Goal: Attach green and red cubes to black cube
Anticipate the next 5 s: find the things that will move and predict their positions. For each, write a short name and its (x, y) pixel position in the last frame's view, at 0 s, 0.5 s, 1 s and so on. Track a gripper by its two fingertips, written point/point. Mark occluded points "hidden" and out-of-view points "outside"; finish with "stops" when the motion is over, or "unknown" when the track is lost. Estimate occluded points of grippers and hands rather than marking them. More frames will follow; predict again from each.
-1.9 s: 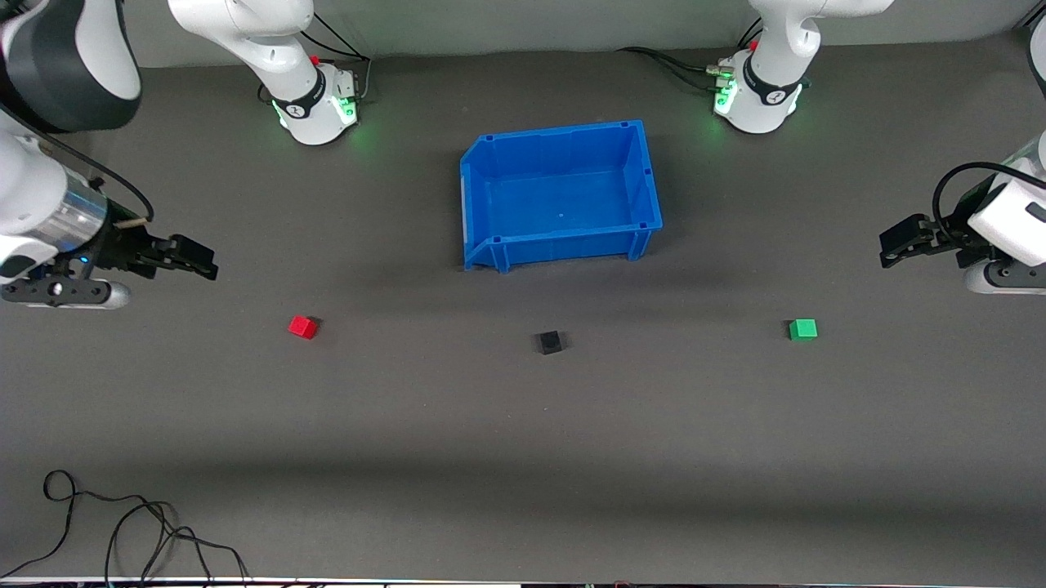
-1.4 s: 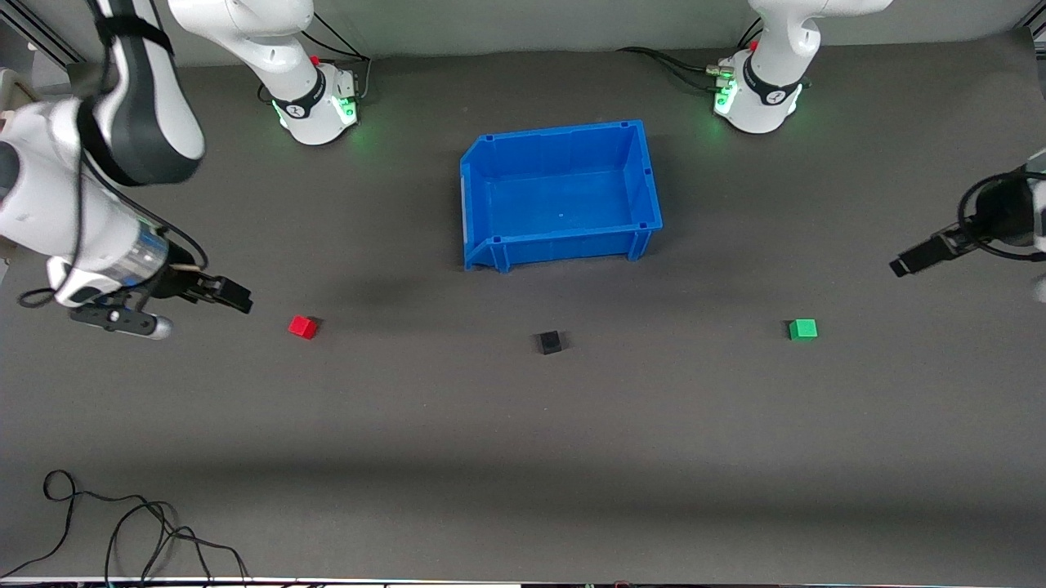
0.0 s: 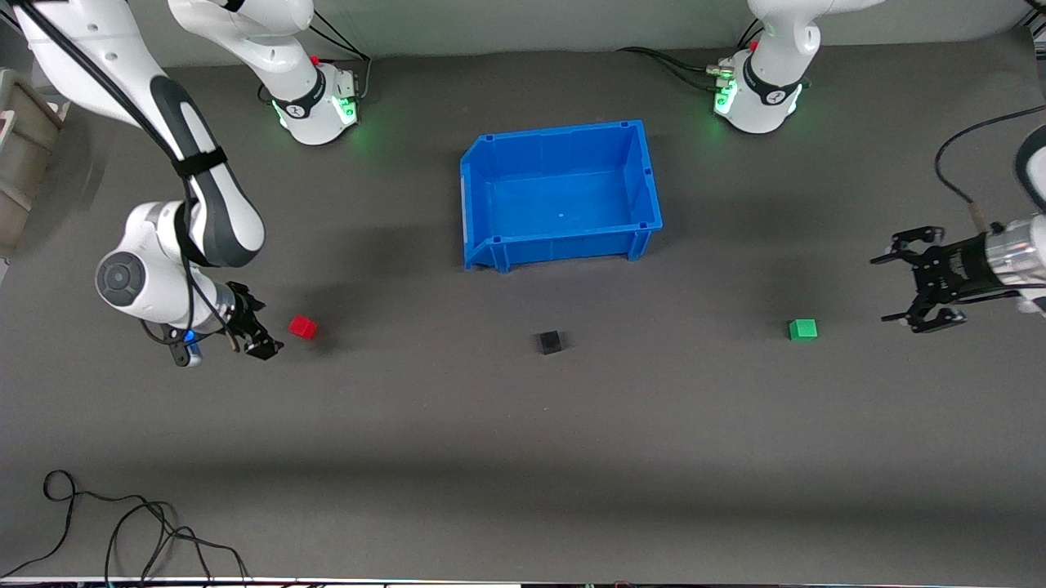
red cube: (302, 327) (302, 327) (297, 328) (292, 330) (291, 330) (291, 330) (290, 329) (288, 328) (323, 334) (427, 352) (509, 360)
green cube: (802, 328) (802, 328) (802, 328) (802, 328) (790, 336) (760, 346) (676, 336) (608, 327) (577, 324) (570, 340) (565, 347)
robot's left gripper: (886, 317)/(875, 264) (846, 330)/(835, 285) (827, 341)/(818, 298) (814, 346)/(804, 305) (809, 341)/(805, 325) (766, 357)/(764, 340) (664, 343)/(665, 326) (606, 337)/(604, 320) (579, 334)/(575, 318) (571, 349)/(567, 333) (567, 358)/(563, 342)
robot's right gripper: (262, 309)/(279, 345) (304, 321)/(305, 362) (303, 320)/(303, 361) (294, 305)/(296, 346) (288, 301)/(292, 339) (290, 305)/(294, 343) (282, 306)/(287, 342) (285, 319)/(287, 336) (317, 327)/(321, 344) (419, 352)/(425, 369) (503, 355)/(509, 371)

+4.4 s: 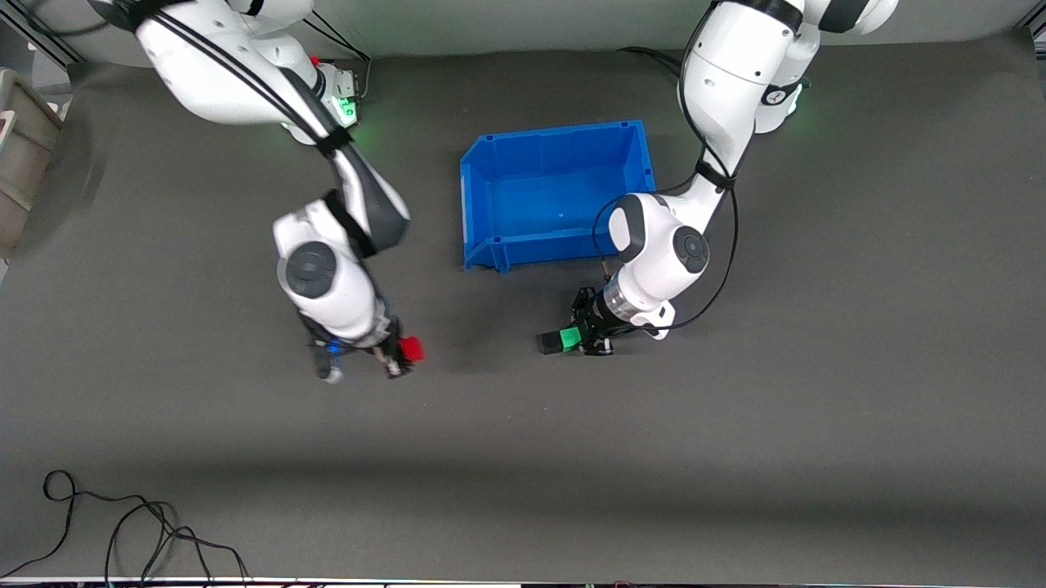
red cube: (410, 350) (505, 361) (523, 356) stops
robot's left gripper: (572, 348)/(568, 332) (568, 357)/(564, 341) (565, 359)/(561, 343) (566, 359)/(562, 343) (568, 365)/(560, 333) (612, 386)/(605, 344) (720, 384)/(729, 339) (842, 337)/(871, 299) (892, 286)/(946, 272) (896, 255)/(960, 255) (885, 250)/(951, 253)
robot's right gripper: (400, 346)/(406, 364) (493, 358)/(498, 374) (513, 352)/(518, 368) (514, 355)/(519, 372) (514, 358)/(518, 375) (504, 358)/(512, 395) (433, 354)/(441, 399) (319, 316)/(338, 359) (191, 263)/(230, 295) (120, 259)/(175, 273) (124, 252)/(178, 259)

